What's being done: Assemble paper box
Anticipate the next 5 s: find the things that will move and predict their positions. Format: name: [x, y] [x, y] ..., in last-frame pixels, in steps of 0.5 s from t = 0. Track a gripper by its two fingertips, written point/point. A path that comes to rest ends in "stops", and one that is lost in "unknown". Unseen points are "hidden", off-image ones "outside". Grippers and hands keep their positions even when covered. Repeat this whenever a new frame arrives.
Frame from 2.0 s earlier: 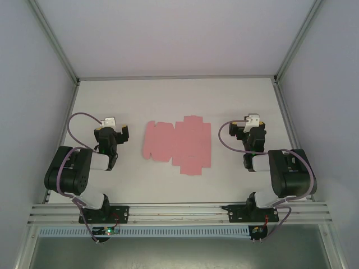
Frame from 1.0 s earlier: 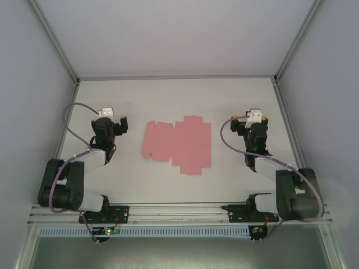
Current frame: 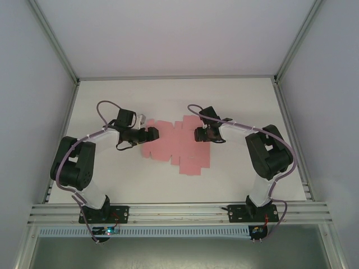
pink paper box: [178, 143] [178, 140] [177, 128] [177, 127] [176, 127] [177, 132] [187, 158] [185, 157] [186, 157] [186, 153] [185, 150]
robot's left gripper: [147, 140]/[159, 136] [160, 135]/[160, 135] [158, 129]/[159, 129] [154, 131]/[155, 131] [151, 130]/[151, 130] [128, 137]/[144, 134] [133, 130]/[150, 132] [157, 131]/[161, 134] [161, 135]/[161, 135] [152, 128]/[160, 130] [137, 117]/[155, 121]
robot's right gripper: [197, 136]/[206, 136] [195, 132]/[207, 132] [201, 133]/[208, 132] [203, 133]/[210, 130] [202, 128]/[202, 128] [198, 128]/[198, 128] [200, 135]/[200, 135] [197, 132]/[197, 132] [195, 136]/[195, 133] [192, 128]/[192, 128] [192, 127]/[192, 126]

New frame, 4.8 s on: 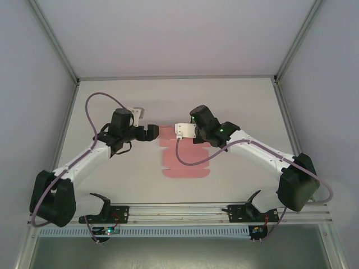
pink paper box: [185, 150] [185, 151] [183, 150] [183, 147] [182, 144] [179, 143] [179, 142] [180, 141] [182, 143] [183, 149] [187, 144]
robot's left gripper: [141, 127]/[157, 129] [145, 115]/[162, 121] [156, 123]/[169, 131] [162, 120]/[177, 124] [143, 129]/[159, 129] [151, 131]/[161, 131] [159, 132]/[165, 133] [161, 134]/[164, 135] [167, 134]/[168, 135] [175, 139]/[176, 140] [133, 120]/[154, 123]
robot's right gripper: [191, 126]/[191, 126] [190, 127]/[190, 127] [188, 126]/[188, 125] [193, 125]/[193, 124] [191, 119]/[191, 119] [191, 122]/[191, 122] [192, 121]/[192, 120] [194, 118]/[194, 118] [192, 120]/[192, 120] [193, 129]/[193, 129] [190, 120]/[190, 120]

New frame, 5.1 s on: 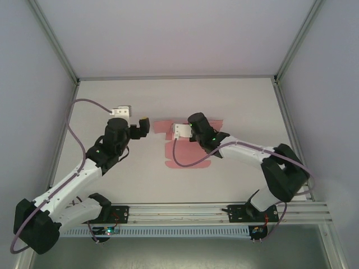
pink paper box: [188, 142] [187, 144] [188, 145] [189, 148] [188, 149] [186, 150] [186, 149] [178, 146] [179, 137] [181, 137] [177, 132]
robot's left gripper: [124, 119]/[145, 119] [125, 129]/[140, 122] [160, 131]/[166, 132] [166, 139]/[173, 142] [170, 136]/[176, 139] [172, 132]/[174, 133] [172, 132]/[173, 132] [163, 134]/[164, 134] [162, 116]/[163, 116] [164, 121]/[165, 122] [163, 117]/[164, 117]
robot's right gripper: [190, 121]/[190, 121] [185, 123]/[185, 123] [185, 123]/[185, 123] [187, 125]/[187, 125] [186, 128]/[186, 128] [187, 131]/[187, 131] [187, 133]/[187, 132] [187, 136]/[190, 125] [218, 107]/[240, 97] [204, 117]/[208, 110] [198, 116]/[198, 115]

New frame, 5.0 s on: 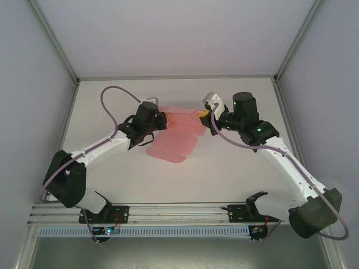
pink paper box: [177, 132] [171, 137] [170, 140] [170, 140] [171, 137] [172, 136] [173, 137] [171, 137] [171, 140] [171, 144] [169, 142]
robot's left gripper: [163, 117]/[164, 117] [154, 125]/[155, 125] [154, 122]/[155, 123] [154, 125]/[155, 125] [154, 124]/[155, 124] [154, 121]/[155, 121] [159, 124]/[160, 124] [154, 123]/[155, 123] [156, 127]/[157, 127] stops
robot's right gripper: [198, 116]/[198, 115] [196, 119]/[208, 107] [192, 115]/[207, 100] [180, 120]/[195, 106] [190, 112]/[211, 104] [204, 135]/[222, 127] [194, 131]/[212, 121] [191, 124]/[212, 119] [214, 118]/[235, 111] [201, 128]/[205, 121] [182, 145]/[184, 136]

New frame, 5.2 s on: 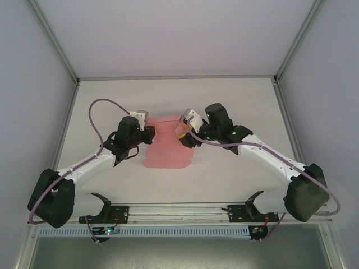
pink paper box: [168, 142] [173, 136] [178, 129] [179, 128] [177, 132] [166, 142] [158, 148] [164, 152] [169, 155] stops
robot's left gripper: [154, 128]/[155, 128] [156, 128]/[157, 128] [161, 123]/[162, 123] [161, 122]/[162, 122] [157, 124]/[158, 123] [158, 125]/[159, 125] [167, 133]/[167, 134] [172, 133]/[171, 143] [170, 103]/[184, 121] [152, 136]/[168, 140] [173, 140]/[173, 141]
robot's right gripper: [178, 137]/[184, 128] [183, 122]/[185, 120] [194, 106]/[195, 105] [195, 103]/[196, 102] [184, 112]/[200, 104] [212, 105]/[232, 99] [220, 119]/[240, 118] [223, 124]/[243, 124] [221, 123]/[240, 123] [218, 124]/[236, 125] [212, 129]/[228, 125]

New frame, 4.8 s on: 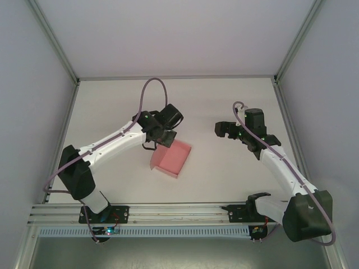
pink paper box: [170, 157] [171, 156] [171, 158] [171, 156] [173, 148] [177, 135] [180, 124] [181, 119] [182, 120] [182, 124] [182, 128]
robot's left gripper: [165, 138]/[166, 138] [176, 135]/[176, 136] [160, 125]/[165, 146] [147, 139]/[159, 156] [152, 145]/[152, 146] [159, 129]/[160, 129] [166, 113]/[167, 113] [167, 111]/[168, 111] [167, 114]/[168, 114] [168, 120]/[169, 120] [162, 129]/[170, 129]
robot's right gripper: [218, 125]/[235, 125] [203, 138]/[215, 127] [195, 143]/[204, 128] [189, 149]/[192, 133] [188, 142]/[188, 141] [193, 124]/[193, 124] [196, 113]/[197, 113] [195, 108]/[195, 108] [193, 110]/[193, 110] [194, 119]/[194, 119] [196, 121]/[196, 121]

